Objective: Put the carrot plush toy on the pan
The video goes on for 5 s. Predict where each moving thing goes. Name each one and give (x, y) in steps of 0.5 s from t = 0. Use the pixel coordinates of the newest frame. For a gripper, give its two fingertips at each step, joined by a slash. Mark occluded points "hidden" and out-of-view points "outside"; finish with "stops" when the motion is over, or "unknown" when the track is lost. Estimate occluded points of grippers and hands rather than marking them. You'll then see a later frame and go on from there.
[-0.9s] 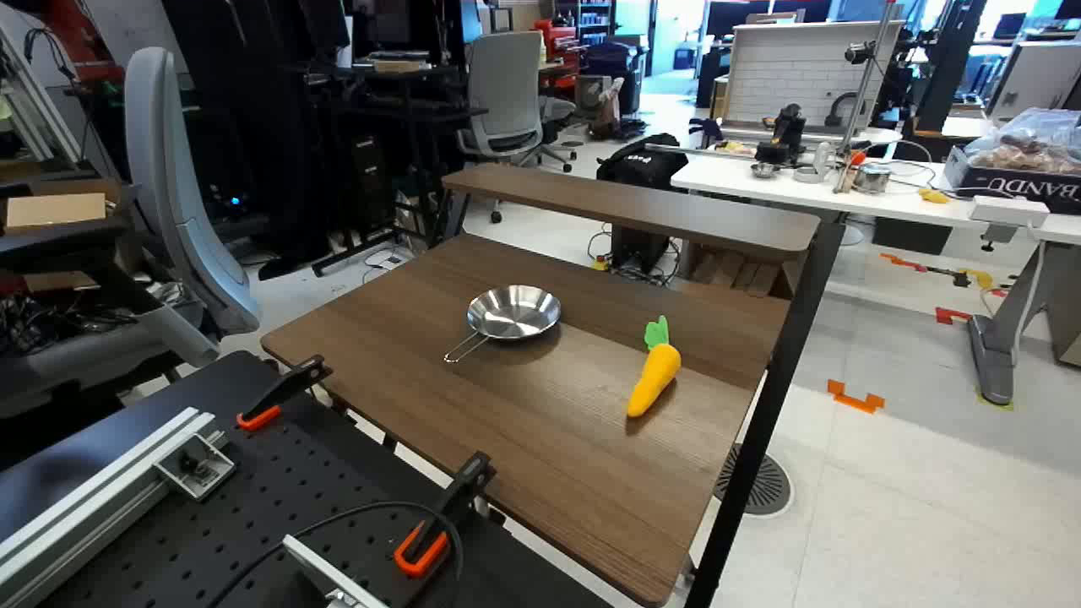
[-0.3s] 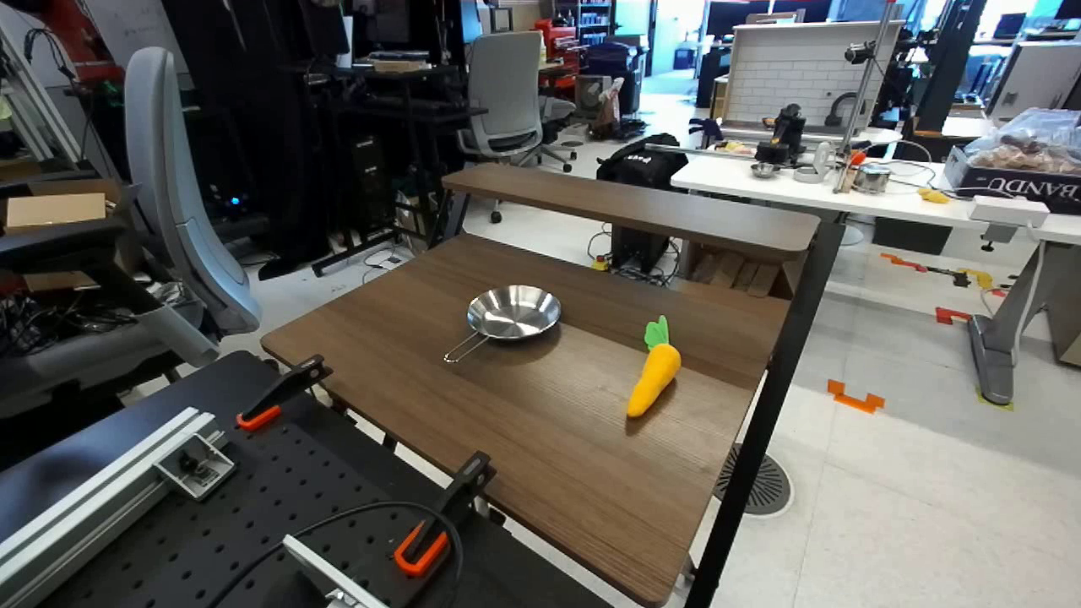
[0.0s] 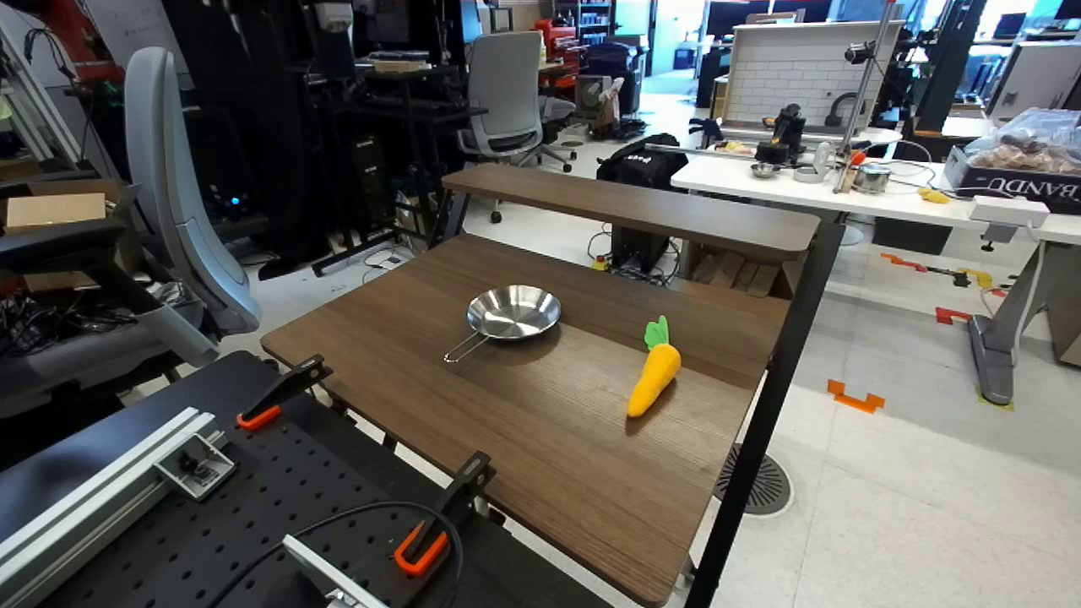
carrot plush toy: (654, 368) (654, 368) (654, 368) (654, 368) (654, 368) (654, 368) (654, 368) (654, 368) (650, 366) (649, 349) (625, 284)
gripper: (341, 72)/(277, 71) (420, 138)/(356, 131) (540, 234)/(472, 214) (654, 294)/(577, 271) (701, 325)/(623, 305) (705, 340)/(631, 324) (690, 353)/(620, 338) (681, 372)/(614, 356) (669, 379)/(632, 370) (659, 363)/(649, 361) (637, 297)/(630, 296)

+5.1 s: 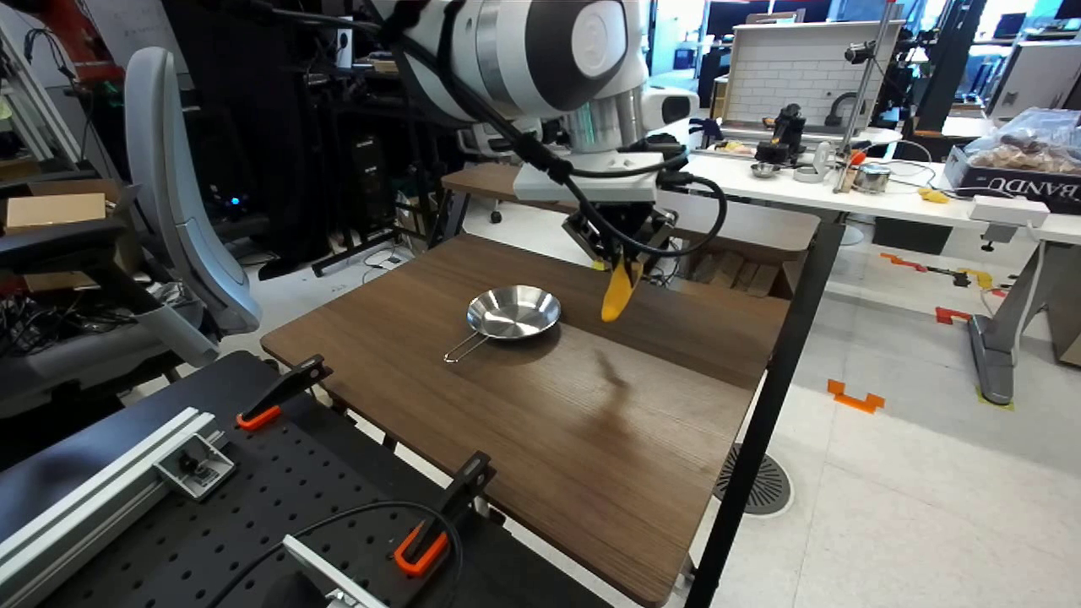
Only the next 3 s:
carrot plush toy: (622, 275) (563, 247) (522, 260) (523, 281) (525, 303) stops
gripper: (631, 287)/(623, 287) (570, 254)/(563, 254) (529, 267)/(522, 267) (523, 287)/(510, 286) (542, 288)/(496, 287) (554, 260)/(494, 260) (554, 222)/(492, 225)

